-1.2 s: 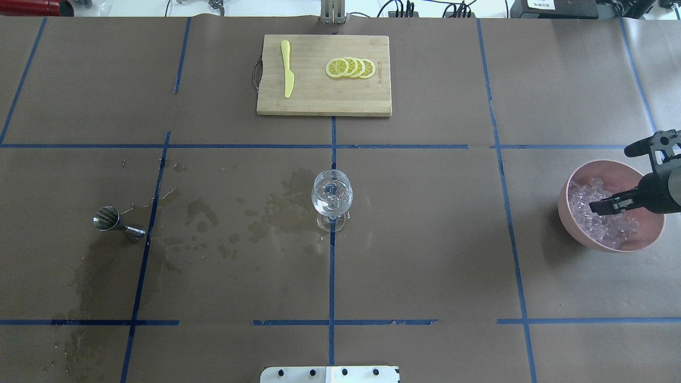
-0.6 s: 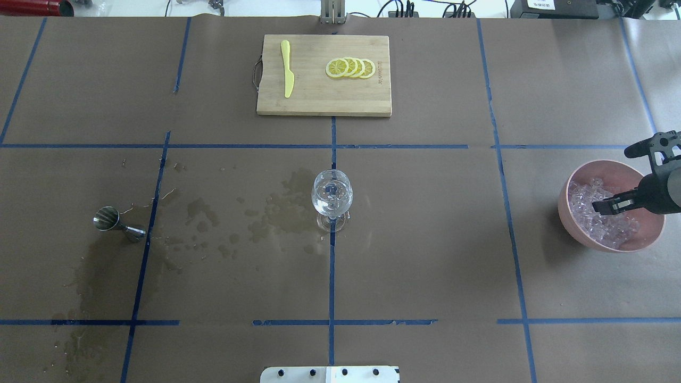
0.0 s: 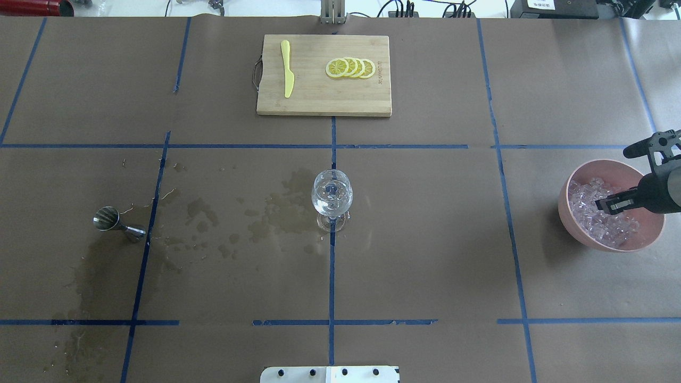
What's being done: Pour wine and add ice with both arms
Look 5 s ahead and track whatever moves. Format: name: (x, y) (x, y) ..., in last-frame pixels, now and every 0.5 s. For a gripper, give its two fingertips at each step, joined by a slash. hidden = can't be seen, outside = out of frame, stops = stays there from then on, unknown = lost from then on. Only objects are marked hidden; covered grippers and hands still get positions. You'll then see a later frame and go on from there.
clear ice cube: (599, 209) (591, 191) (558, 154) (469, 153) (384, 162) (327, 184) (324, 193) (327, 194) stops
robot's right gripper: (597, 205)/(607, 201) (592, 190)/(603, 186) (553, 149)/(564, 145) (465, 140)/(478, 138) (373, 157)/(387, 157) (329, 181)/(343, 181) (323, 187)/(338, 187) (311, 188)/(346, 187) (310, 179)/(360, 177) (388, 134)/(436, 126) (510, 115)/(554, 101)

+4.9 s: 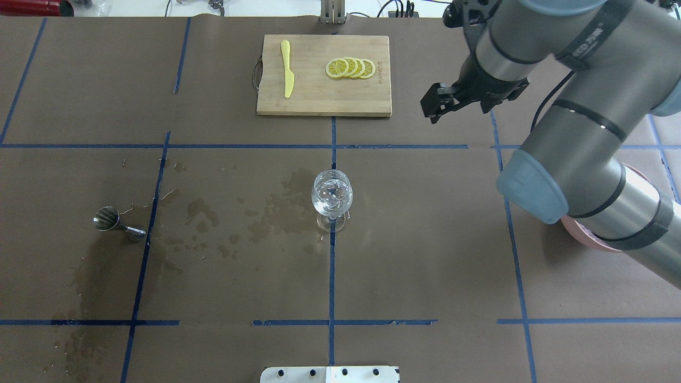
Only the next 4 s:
robot's right gripper: (472, 115)/(518, 104) (610, 129)/(651, 112) outside outside outside outside outside outside outside

